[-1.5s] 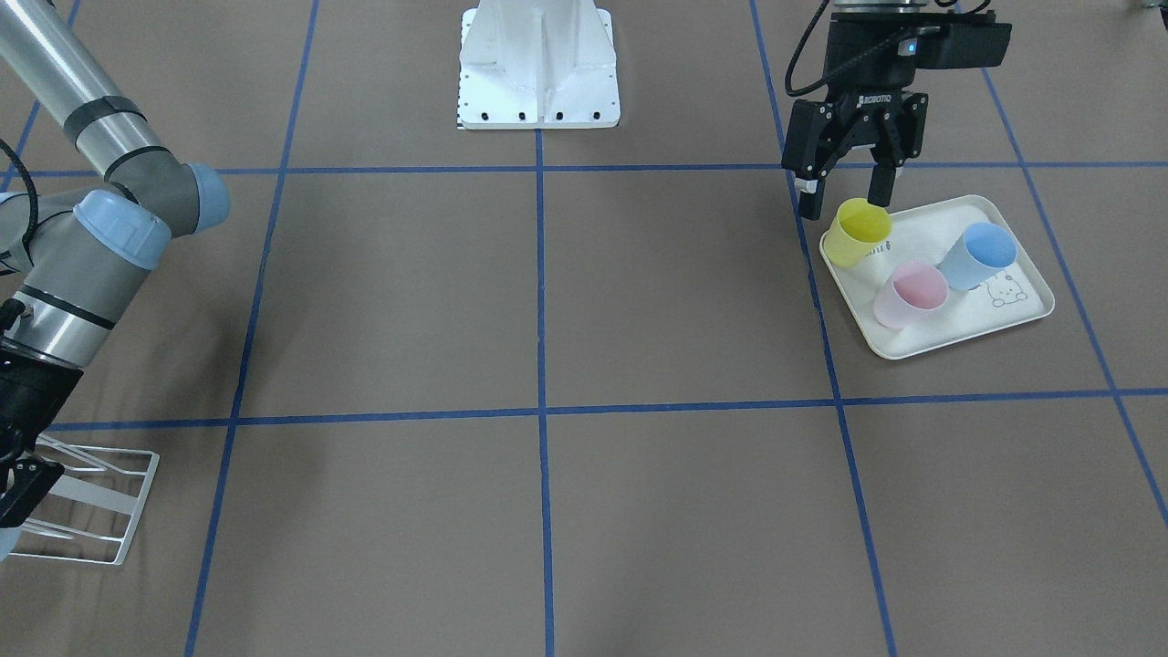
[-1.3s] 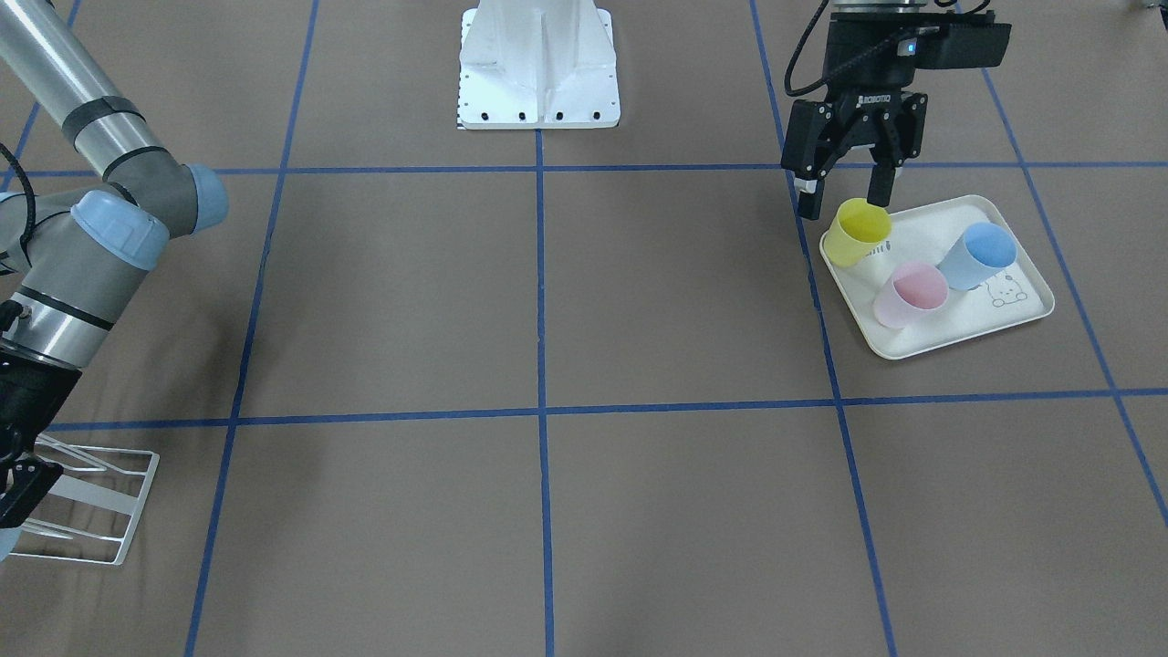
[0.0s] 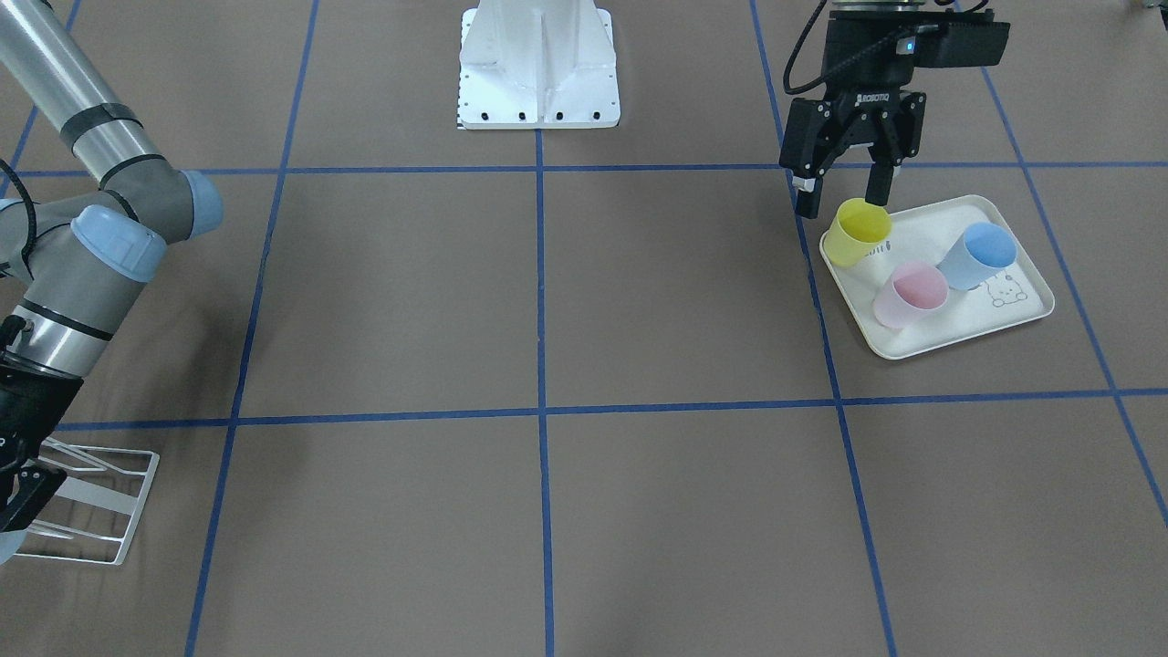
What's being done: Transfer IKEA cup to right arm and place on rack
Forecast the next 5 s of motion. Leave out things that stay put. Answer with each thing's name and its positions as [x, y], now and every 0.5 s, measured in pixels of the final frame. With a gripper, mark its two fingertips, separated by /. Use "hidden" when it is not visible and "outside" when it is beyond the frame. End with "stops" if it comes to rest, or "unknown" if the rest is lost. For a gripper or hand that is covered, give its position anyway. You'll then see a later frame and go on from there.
pale blue cup: [4, 540] [16, 541] [29, 542] stops
robot's left gripper: [870, 210]/[803, 222] [870, 211]/[804, 223] [869, 210]/[803, 222] [866, 208]/[800, 220] [875, 204]/[809, 215] [946, 195]/[875, 212] [994, 176]/[923, 192] [1071, 180]/[1000, 187] [1091, 217]/[1029, 220] [1092, 240]/[1037, 246] [1072, 242]/[1018, 247]
robot's right gripper: outside outside outside outside outside [27, 506]/outside [141, 445]/[60, 445] [259, 372]/[194, 386] [315, 333]/[258, 350] [330, 325]/[273, 342] [334, 323]/[277, 341]

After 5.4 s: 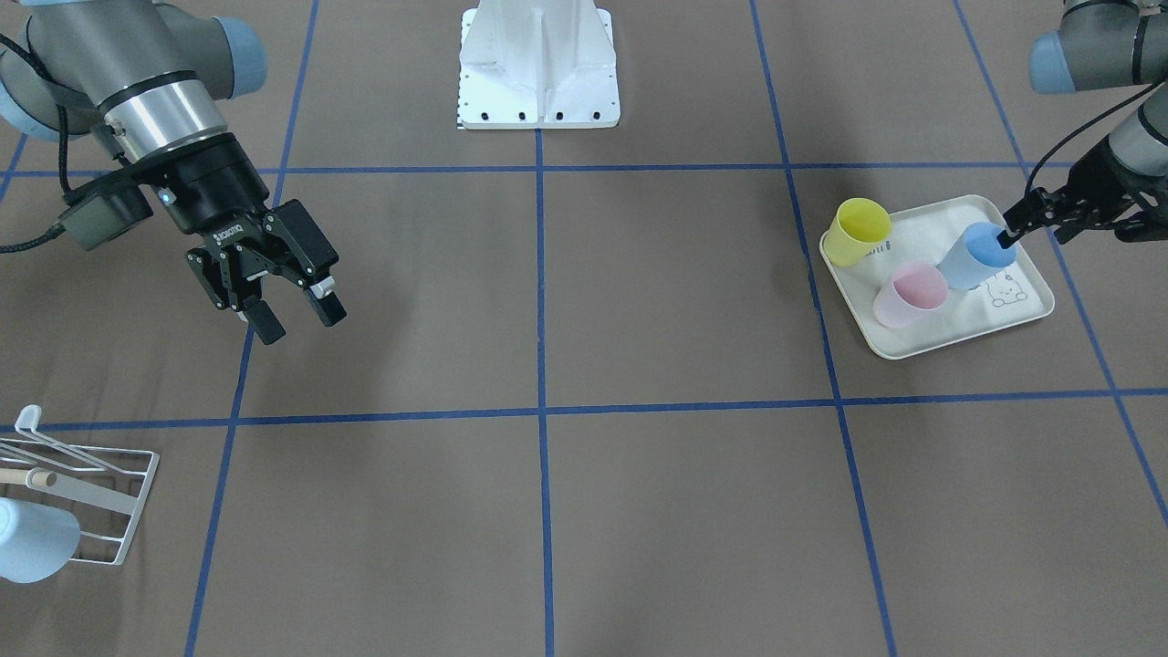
blue cup: [978, 256] [978, 256] [978, 256] [999, 245] [1021, 248] [1041, 296] [1062, 344] [924, 299] [769, 243] [613, 187] [585, 189]
robot's left gripper: [1052, 242]/[997, 246] [1036, 241]/[982, 244] [1014, 248]/[987, 250] [1004, 241]/[1003, 241] [1089, 233]/[1088, 233] [1162, 275]/[1160, 276] [1074, 335]/[1073, 336] [865, 342]/[865, 343] [693, 290]/[694, 290] [597, 196]/[598, 195] [561, 195]/[561, 194]
robot's right gripper: [340, 323]/[283, 340] [340, 324]/[283, 340] [339, 324]/[282, 341] [339, 323]/[282, 339] [353, 313]/[298, 332] [374, 303]/[322, 323] [382, 297]/[332, 318] [396, 270]/[362, 294] [413, 231]/[396, 261] [455, 187]/[443, 227] [477, 173]/[465, 216]

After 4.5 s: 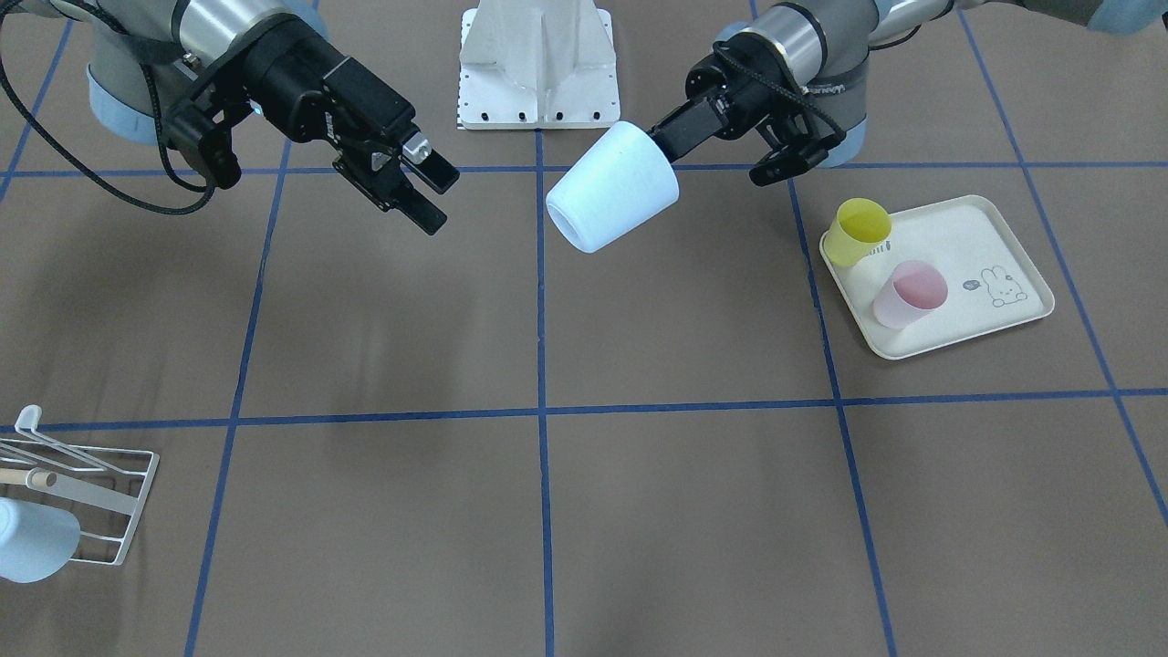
blue cup: [611, 186] [584, 189] [557, 191] [532, 193] [521, 184] [510, 176] [499, 169] [490, 164] [482, 169] [475, 179] [331, 251]
robot's left gripper: [596, 195]/[597, 195] [560, 195]/[561, 194] [522, 205]/[523, 204] [517, 202]/[518, 201] [507, 193]/[508, 193] [494, 183]/[495, 182] [484, 176]/[484, 175] [475, 171]/[475, 170] [477, 172]/[478, 170] [478, 163]/[496, 141] [484, 161]/[508, 131]
robot's right gripper: [455, 186]/[443, 226] [477, 173]/[465, 216] [488, 174]/[474, 215] [497, 174]/[482, 214] [498, 176]/[482, 215] [498, 182]/[483, 220] [500, 182]/[485, 220] [505, 178]/[489, 217] [506, 191]/[493, 221] [479, 217]/[469, 242] [430, 242]/[424, 268]

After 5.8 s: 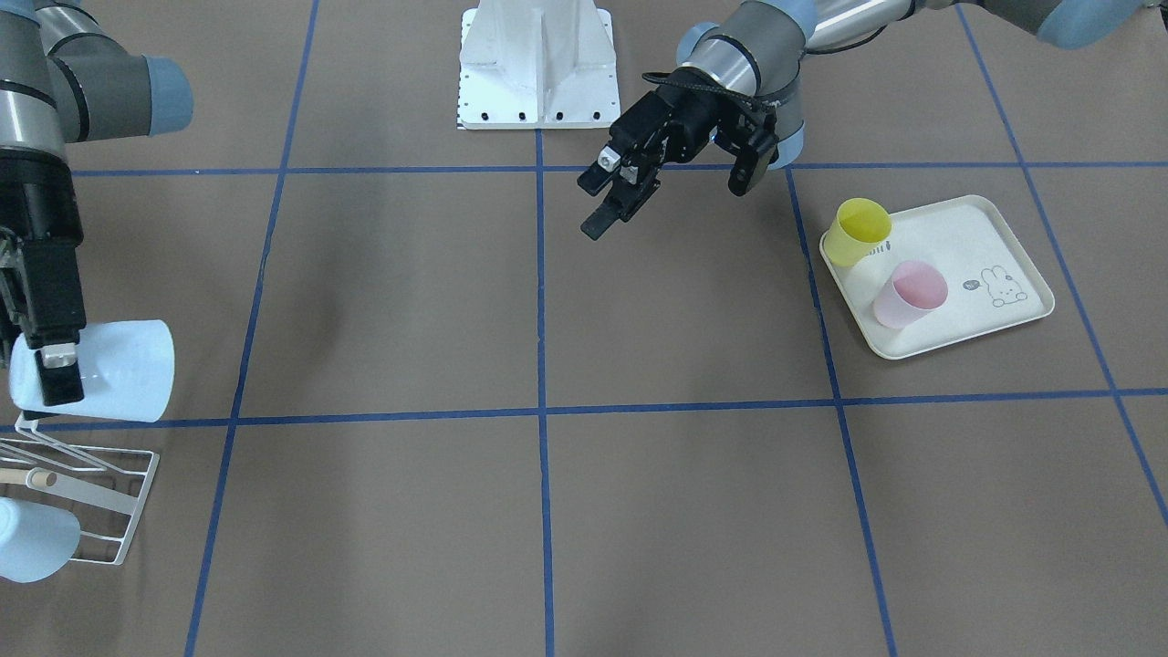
blue cup: [95, 370] [2, 396] hidden hidden hidden hidden hidden hidden hidden hidden hidden
robot's left gripper: [573, 235]/[570, 192] [664, 270]/[639, 232] [753, 295]/[711, 273] [873, 314]/[816, 313] [1005, 313]/[933, 323] [1040, 312]/[964, 324] stops
robot's right gripper: [76, 402]/[57, 416] outside outside outside outside outside outside outside outside stops

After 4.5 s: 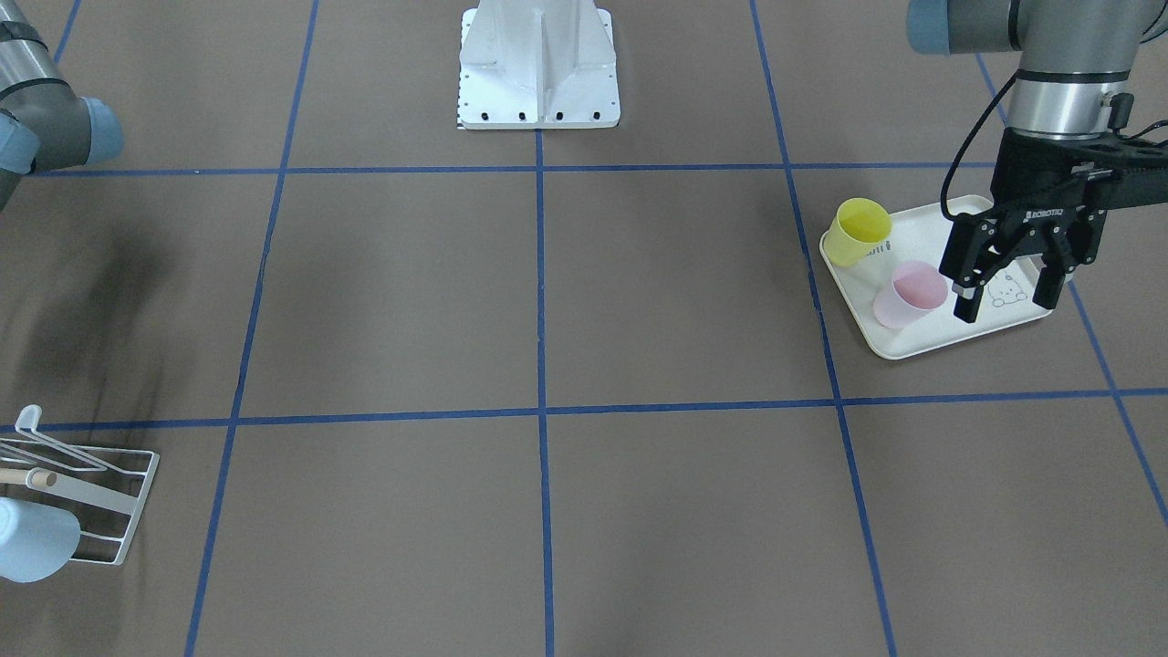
robot's left gripper: [1041, 312]/[964, 325] [1041, 312]/[964, 325] [1041, 312]/[964, 324] [1040, 311]/[964, 324] [1040, 310]/[964, 323] [1040, 311]/[964, 323] [1040, 310]/[965, 322] [1036, 292]/[965, 304] [1047, 247]/[981, 256] [1019, 215]/[960, 226] [999, 251]/[941, 262]
robot's right gripper: outside outside outside outside outside outside outside outside outside [64, 370]/[7, 381] [169, 336]/[120, 357]

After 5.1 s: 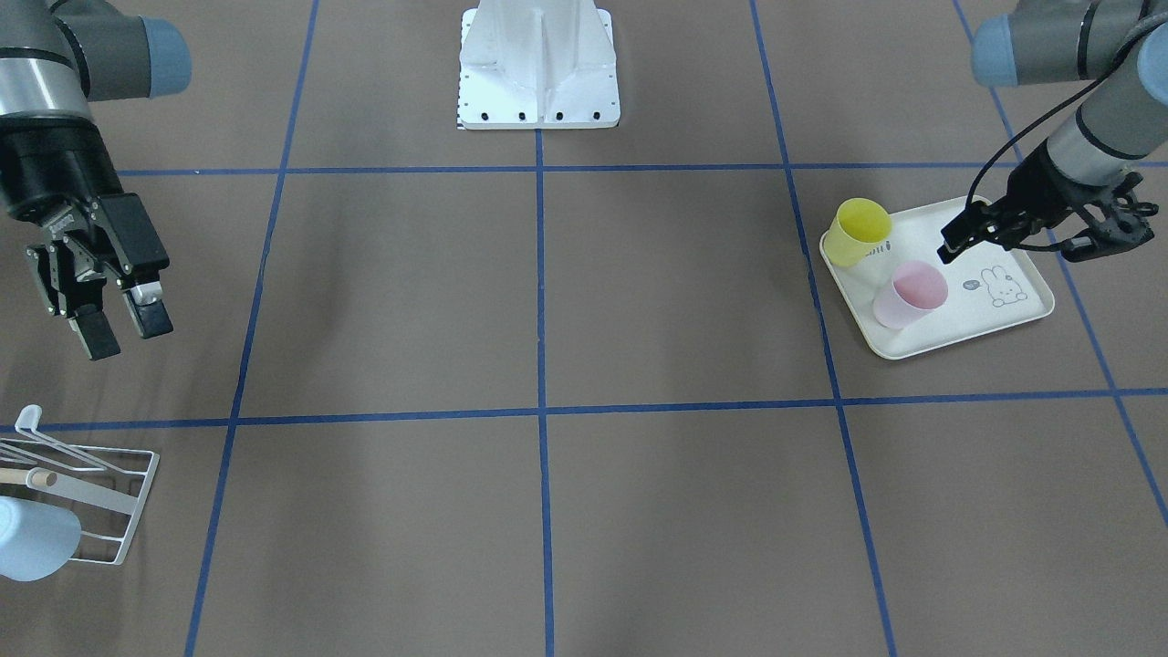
pink cup: [911, 294] [911, 294] [910, 293] [909, 289] [907, 285] [952, 286] [974, 289] [884, 305] [794, 320] [716, 297] [647, 246]
robot's left gripper: [997, 258]/[940, 271] [991, 272]/[934, 286] [971, 272]/[916, 284] [953, 276]/[916, 284] [934, 278]/[918, 282] [953, 279]/[951, 280] [1035, 284]/[1033, 285] [991, 318]/[990, 319] [839, 331]/[838, 332] [691, 276]/[691, 276] [626, 235]/[627, 234]
robot's right gripper: [188, 331]/[138, 353] [252, 323]/[204, 346] [268, 321]/[219, 344] [271, 322]/[223, 344] [268, 323]/[219, 345] [270, 323]/[222, 344] [294, 311]/[249, 335] [330, 291]/[300, 318] [355, 268]/[337, 297] [410, 235]/[400, 266] [472, 187]/[466, 222]

